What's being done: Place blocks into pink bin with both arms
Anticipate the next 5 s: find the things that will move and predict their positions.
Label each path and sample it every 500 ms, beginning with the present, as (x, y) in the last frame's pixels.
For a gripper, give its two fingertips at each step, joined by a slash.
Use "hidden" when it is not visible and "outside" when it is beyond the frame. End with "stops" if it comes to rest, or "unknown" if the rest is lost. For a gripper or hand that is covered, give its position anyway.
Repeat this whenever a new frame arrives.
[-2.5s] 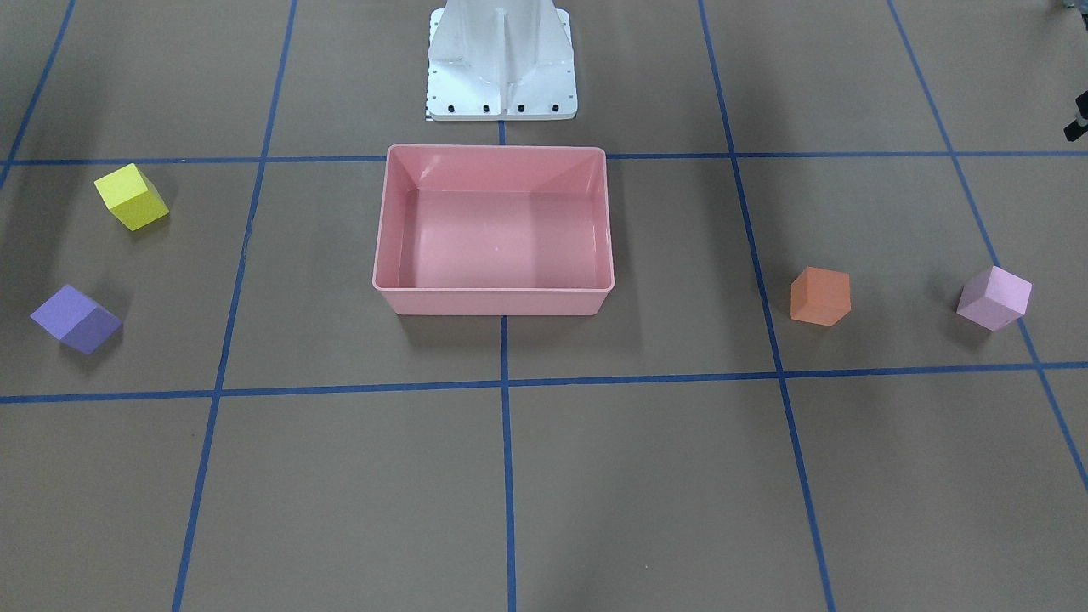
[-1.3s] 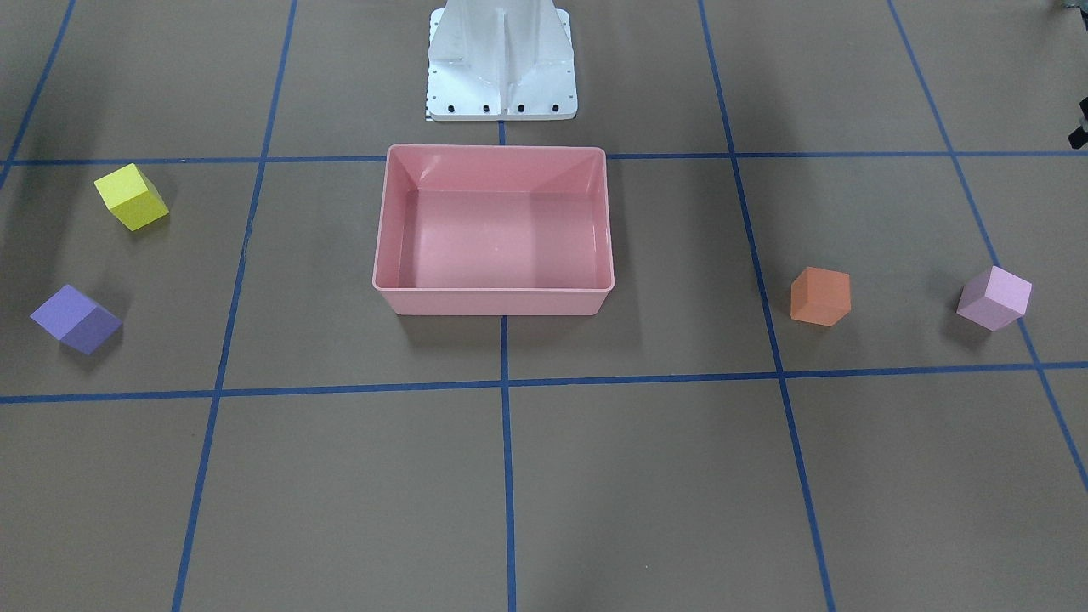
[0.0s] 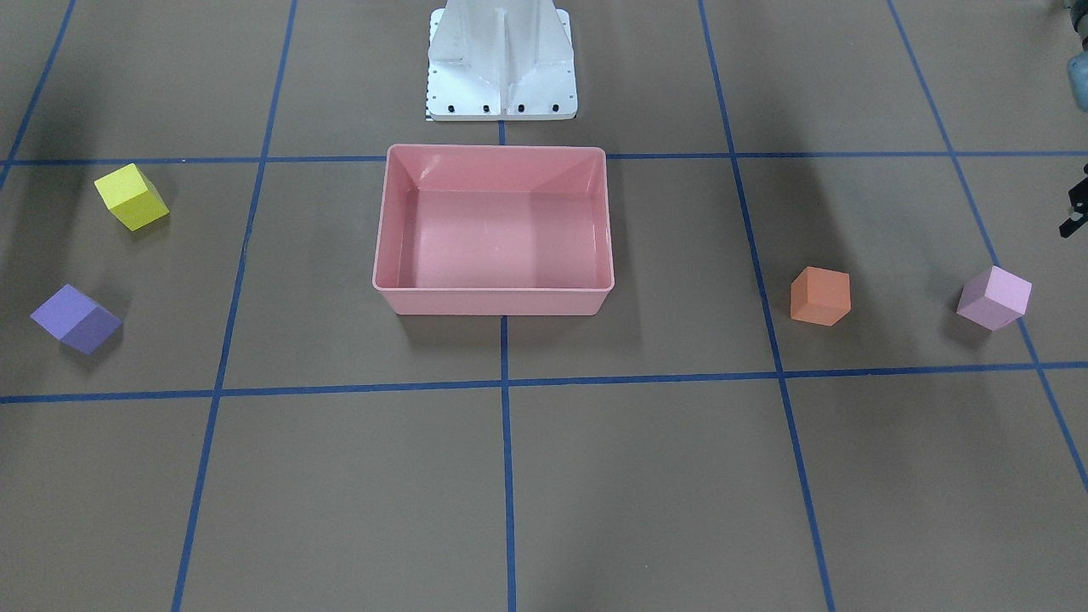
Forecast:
light pink block: (995, 297) (995, 297) (995, 297) (995, 297) (995, 297) (990, 298) (983, 299) (940, 292) (808, 269) (676, 246) (562, 226)
robot's left gripper: outside/(1065, 235) (1053, 268)/(997, 245) (1023, 273)/(970, 250) (1029, 279)/(975, 257) (1030, 297)/(975, 276) (1036, 305)/(979, 285) (1020, 306)/(983, 293) (992, 295)/(960, 281) (912, 268)/(879, 254) (738, 259)/(705, 245) (566, 216)/(531, 204)

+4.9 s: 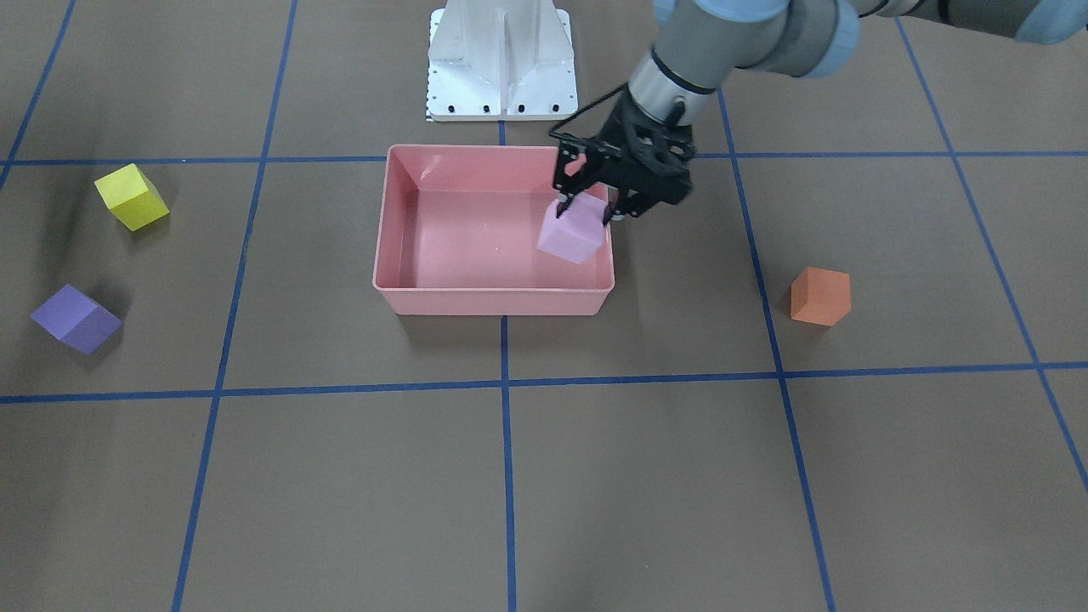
light pink block: (573, 228) (522, 222) (488, 218) stops
purple block: (76, 318) (76, 318) (76, 318) (76, 318) (87, 320) (103, 323) (201, 273) (309, 223) (415, 192) (434, 222) (444, 236)
robot's left gripper: (595, 228)/(560, 215) (553, 204)/(492, 184) (555, 205)/(492, 184) (558, 206)/(495, 186) (562, 208)/(499, 188) (647, 224)/(586, 197) (789, 249)/(729, 219) (863, 262)/(802, 237) (890, 278)/(827, 257) (888, 282)/(826, 268) (878, 305)/(818, 295)
robot's right gripper: outside (4, 273)/outside (59, 283)/outside (92, 283)/(36, 326) (97, 295)/(52, 328) (124, 305)/(86, 326) (215, 269)/(179, 285) (336, 212)/(296, 222) (445, 178)/(403, 179) (454, 179)/(388, 181) (395, 198)/(321, 208)

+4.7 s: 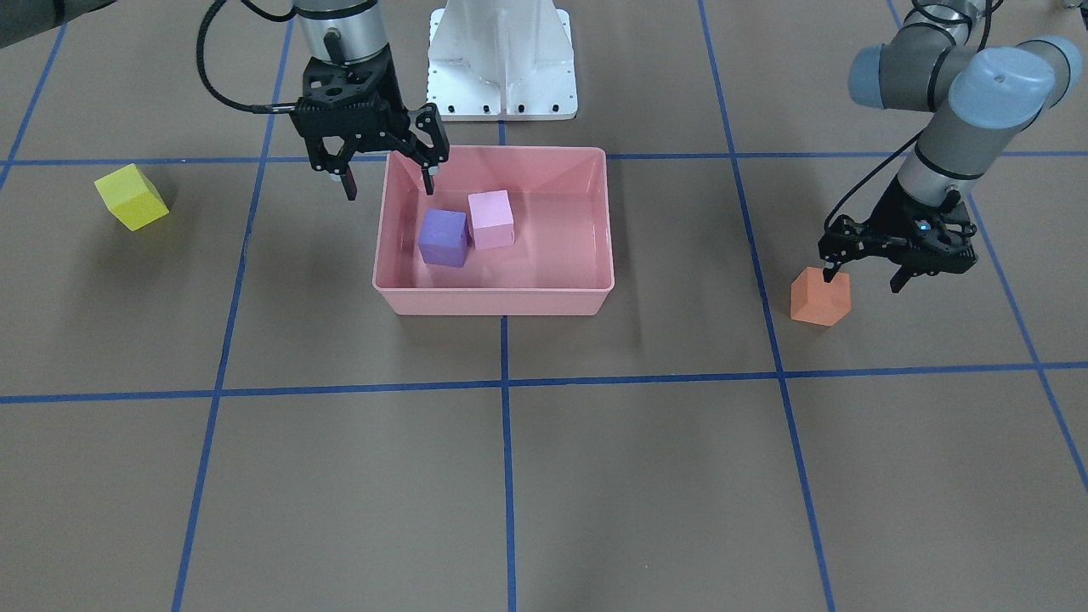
orange block: (819, 296) (818, 296) (816, 297) (814, 297) (757, 262) (694, 223) (619, 189) (552, 177) (552, 199) (552, 219) (552, 219)
robot's left gripper: (889, 290)/(827, 280) (856, 311)/(798, 299) (842, 308)/(785, 296) (839, 308)/(785, 297) (810, 295)/(771, 285) (754, 244)/(710, 234) (619, 190)/(575, 180) (569, 181)/(521, 170) stops
robot's right gripper: (426, 193)/(356, 198) (373, 201)/(297, 213) (346, 206)/(270, 219) (332, 210)/(255, 224) (259, 224)/(177, 243) (160, 230)/(75, 257) (100, 220)/(24, 252) (82, 210)/(12, 240) (131, 197)/(68, 224) (143, 187)/(82, 211) (148, 182)/(88, 204)

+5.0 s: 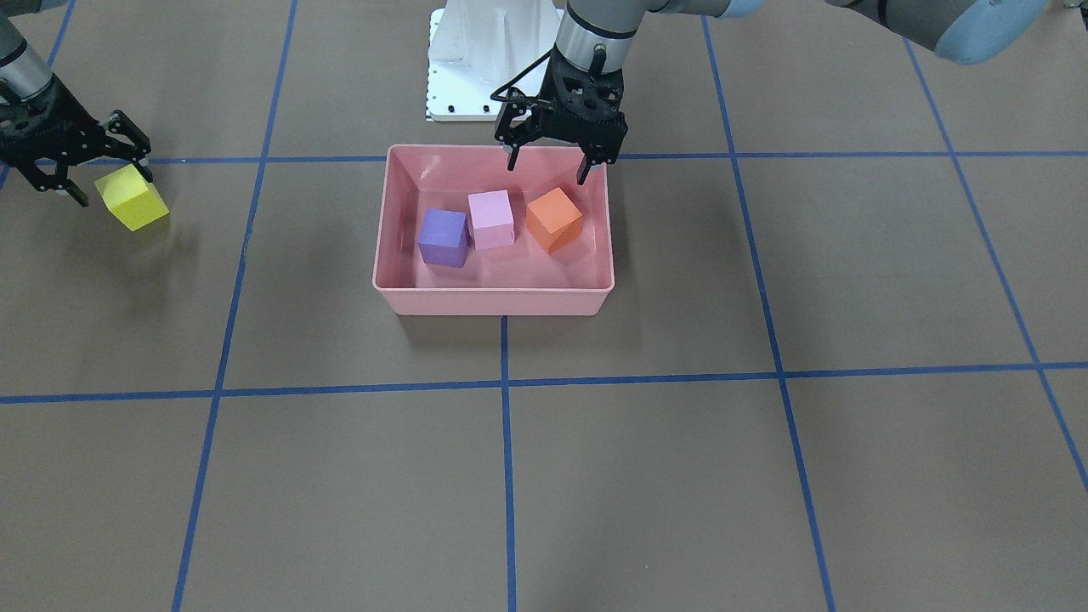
yellow block: (131, 197) (137, 200) (143, 203) (165, 205) (218, 208) (297, 213) (368, 226) (435, 243) (502, 260) (527, 267) (527, 267)
robot's left gripper: (577, 182)/(514, 168) (578, 183)/(515, 169) (597, 194)/(533, 179) (751, 247)/(685, 222) (921, 276)/(851, 245) (1062, 286)/(984, 261) outside/(1028, 265) outside/(1036, 258) outside/(1037, 256) outside/(1041, 247) outside/(1072, 219)
robot's right gripper: (149, 182)/(89, 204) (158, 185)/(100, 206) (156, 198)/(117, 214) (190, 207)/(155, 222) (234, 205)/(197, 220) (317, 217)/(278, 229) (414, 206)/(373, 213) (506, 217)/(460, 221) (535, 228)/(469, 234) (441, 284)/(370, 292) (274, 331)/(193, 347)

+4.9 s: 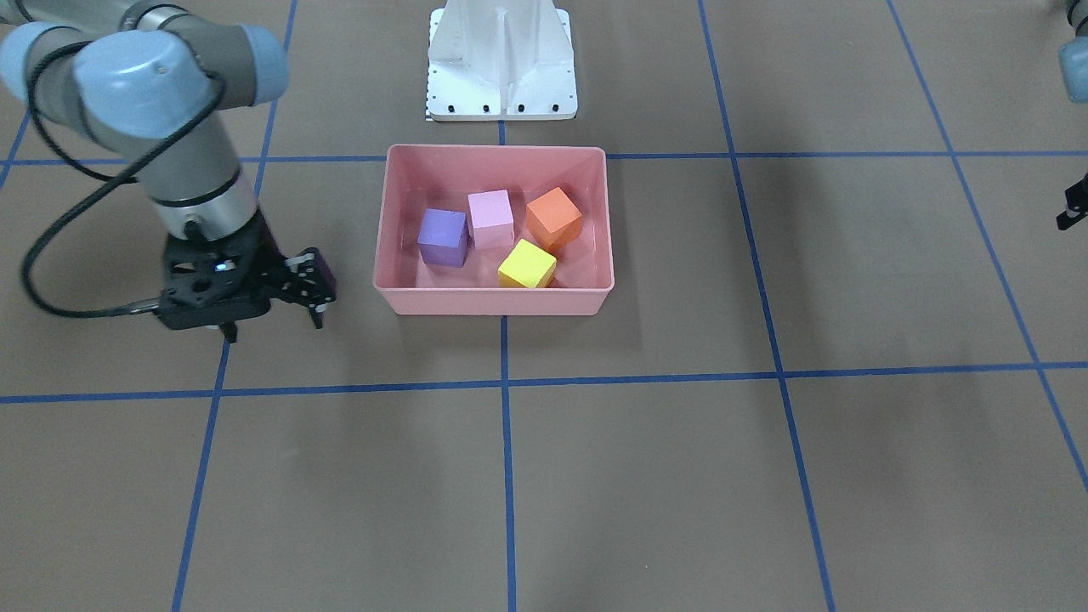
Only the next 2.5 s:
robot's left gripper: outside/(1062, 226) outside outside outside outside outside
robot's right gripper: (319, 323)/(241, 336) (119, 341)/(30, 360) outside outside outside outside

